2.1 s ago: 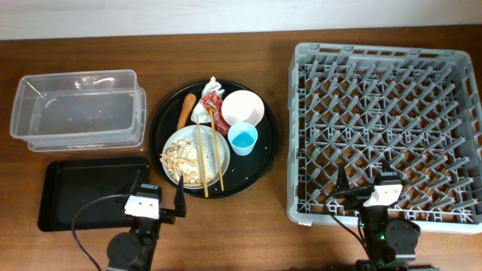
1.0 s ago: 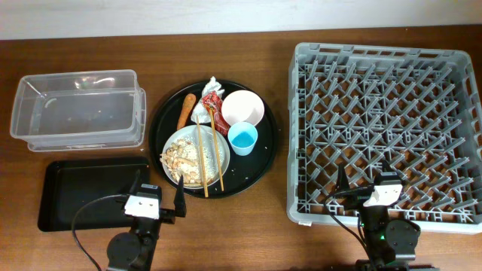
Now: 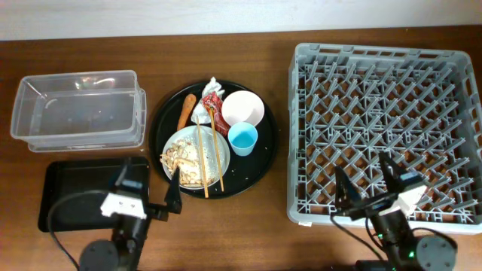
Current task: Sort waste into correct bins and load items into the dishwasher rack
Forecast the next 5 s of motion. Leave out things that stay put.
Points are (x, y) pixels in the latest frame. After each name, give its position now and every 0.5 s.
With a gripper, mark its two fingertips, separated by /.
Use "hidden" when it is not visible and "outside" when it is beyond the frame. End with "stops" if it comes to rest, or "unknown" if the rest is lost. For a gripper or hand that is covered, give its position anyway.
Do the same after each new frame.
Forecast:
light blue cup: (242, 139) (242, 139) (242, 139) (249, 138) (258, 136) (332, 143) (383, 152) hidden hidden hidden (380, 155)
pale pink bowl: (242, 109) (242, 109) (242, 109) (242, 109) (242, 109) (242, 109) (242, 109) (242, 110) (247, 117) (249, 126) (307, 105)
robot's left gripper: (129, 156)/(176, 165) (154, 127)/(196, 138) (222, 121)/(238, 124) (231, 139)/(231, 139) (247, 124)/(247, 124) (241, 118)/(249, 127) (227, 122)/(246, 129) (140, 119)/(183, 116) (121, 123)/(168, 117) stops
robot's right gripper: (340, 165)/(381, 152) (324, 149)/(357, 144) (320, 146)/(355, 151) (316, 148)/(351, 153) (278, 159)/(283, 129) (305, 135)/(317, 126) (379, 148)/(407, 169) (254, 108)/(272, 107) (265, 119)/(265, 119) (261, 110)/(281, 111) (274, 114)/(275, 114)

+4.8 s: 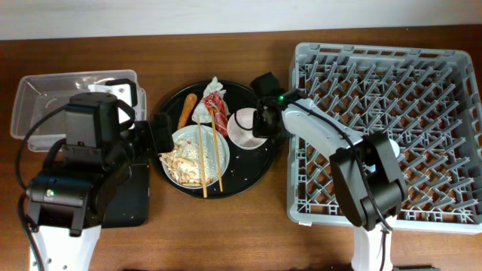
pale pink bowl: (247, 129) (397, 69) (385, 83) hidden (361, 111) (361, 111) hidden hidden hidden hidden (361, 111)
wooden chopstick: (217, 149) (217, 149) (217, 149) (217, 149) (217, 149) (219, 149) (258, 139) (307, 126) stops
wooden chopstick: (202, 157) (202, 157) (202, 157) (202, 157) (202, 157) (202, 157) (202, 157) (202, 157) (246, 139) (290, 121) hidden
robot's right gripper: (265, 130)/(266, 130) (420, 81)/(420, 81) (406, 89)/(406, 89) (364, 100)/(374, 96) (251, 121)/(263, 118) (212, 152)/(221, 149) (250, 113)/(250, 113) (296, 116)/(310, 117) (197, 158)/(206, 156) (269, 101)/(269, 101) (282, 114)/(301, 112)

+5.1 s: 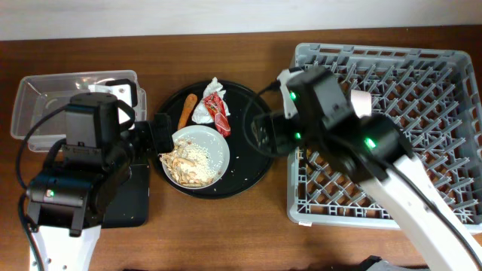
red wrapper: (217, 114) (217, 114) (217, 114) (217, 114) (217, 114) (217, 114) (211, 110) (107, 121) stops
crumpled white napkin: (210, 102) (210, 102) (210, 102) (210, 102) (210, 102) (210, 102) (215, 102) (215, 102) hidden (100, 110) (102, 113)
robot's left gripper: (121, 124)/(168, 118) (121, 123)/(168, 117) (121, 124)/(168, 117) (121, 124)/(168, 117) (138, 121)/(182, 117) (209, 110)/(232, 111) (217, 109)/(217, 109) (96, 103)/(126, 91) (215, 108)/(230, 112) (118, 90)/(118, 90) (156, 96)/(181, 94)
robot's right gripper: (253, 125)/(293, 113) (349, 128)/(399, 123) (350, 161)/(389, 164) stops

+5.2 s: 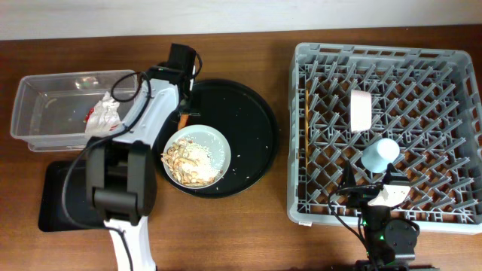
orange carrot: (187, 111) (186, 112) (127, 134) (113, 171) (134, 184) stops
grey plate: (197, 157) (197, 157) (197, 157) (197, 157) (197, 157) (177, 159) (144, 163) (110, 167) (118, 146) (155, 109) (258, 110)
rice and food scraps: (188, 162) (188, 162) (188, 162) (188, 162) (188, 162) (171, 170) (142, 184) (113, 198) (99, 203) (95, 202) (94, 202)
robot's left gripper: (176, 106)/(196, 107) (182, 112)/(193, 114) (139, 94)/(146, 94) (99, 206)/(103, 200) (207, 151)/(228, 156) (227, 165)/(227, 165) (180, 147)/(180, 147) (139, 158)/(139, 158) (94, 166)/(94, 166) (136, 153)/(136, 153) (301, 103)/(301, 103)

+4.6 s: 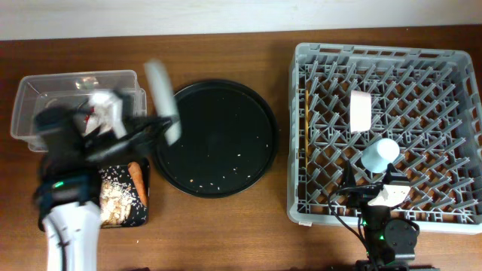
grey plate: (163, 102) (282, 112) (313, 130) (317, 139) stops
robot's left gripper: (166, 122)/(166, 122) (313, 111)/(313, 111) (225, 112)/(254, 111) (129, 166)/(174, 164) (138, 156)/(183, 170) (145, 167)/(186, 179) stops

